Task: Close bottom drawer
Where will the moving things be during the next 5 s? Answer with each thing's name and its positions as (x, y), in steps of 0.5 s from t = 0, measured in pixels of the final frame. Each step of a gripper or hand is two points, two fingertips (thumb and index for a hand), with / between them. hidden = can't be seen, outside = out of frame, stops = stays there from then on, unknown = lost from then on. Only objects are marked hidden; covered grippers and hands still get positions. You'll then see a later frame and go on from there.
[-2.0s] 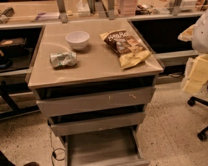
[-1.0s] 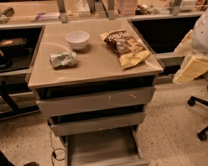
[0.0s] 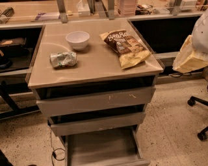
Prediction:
robot gripper with yellow padded fingers: (174, 69)/(174, 66) (176, 95)/(176, 92) (179, 120)/(178, 117) (177, 123)/(176, 120) (170, 139)/(169, 136) (161, 158)/(160, 156) (154, 165)/(153, 165) (146, 165)/(146, 165) (140, 165)/(139, 165) (137, 165)/(137, 165) (135, 165)/(134, 165)
human hand holding a controller: outside outside outside outside outside (1, 138)/(12, 132) outside (0, 139)/(5, 134) (0, 136)/(8, 131) outside outside

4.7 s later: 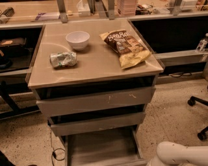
grey wooden drawer: (103, 149) (103, 149) (103, 149) (103, 149) (103, 149) (103, 149) (102, 148) (102, 145) (101, 142) (100, 140) (100, 137)
robot gripper with yellow padded fingers: (136, 165)/(136, 165) (134, 165)/(133, 165) (131, 165)/(130, 165) (128, 165)/(127, 165) (127, 165)/(126, 165) (125, 165)/(124, 165) (125, 165)/(124, 165) (124, 165)/(124, 164) (123, 160)/(123, 158) (122, 155)/(122, 153) (121, 152)/(121, 150)
human hand holding a controller: outside outside outside outside outside (0, 125)/(0, 121) (0, 117)/(0, 112) (0, 110)/(0, 106) (0, 104)/(0, 100) (0, 99)/(1, 95) (0, 95)/(2, 92)

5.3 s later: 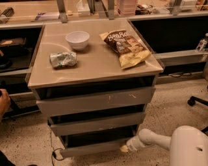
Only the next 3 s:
grey wooden drawer: (99, 136) (99, 134) (99, 133) (99, 132) (99, 131) stops
robot gripper with yellow padded fingers: (121, 150)/(120, 148) (120, 148)/(120, 146) (119, 146)/(119, 144) (119, 144)/(118, 142) (118, 142)/(118, 141) stops
human hand holding a controller: (0, 93)/(3, 89) (0, 91)/(3, 87) (0, 88)/(4, 85) (0, 87)/(5, 83) outside outside outside

